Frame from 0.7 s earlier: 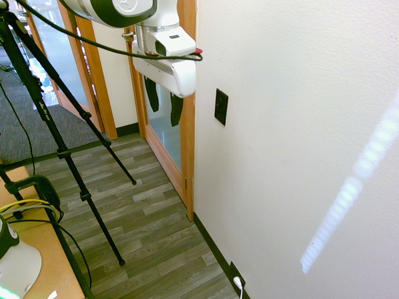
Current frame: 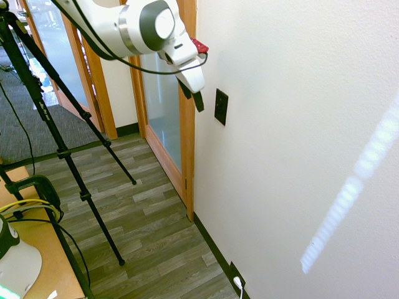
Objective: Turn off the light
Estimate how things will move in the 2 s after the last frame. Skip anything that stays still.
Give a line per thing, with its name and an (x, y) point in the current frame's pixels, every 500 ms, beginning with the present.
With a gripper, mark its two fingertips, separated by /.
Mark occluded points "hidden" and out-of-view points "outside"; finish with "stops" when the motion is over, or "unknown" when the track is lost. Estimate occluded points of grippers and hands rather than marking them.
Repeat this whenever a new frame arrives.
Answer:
gripper: (199, 107)/(188, 96) (216, 106)/(207, 96) (222, 106)/(214, 98) (218, 103)/(215, 99) (221, 103)/(218, 100)

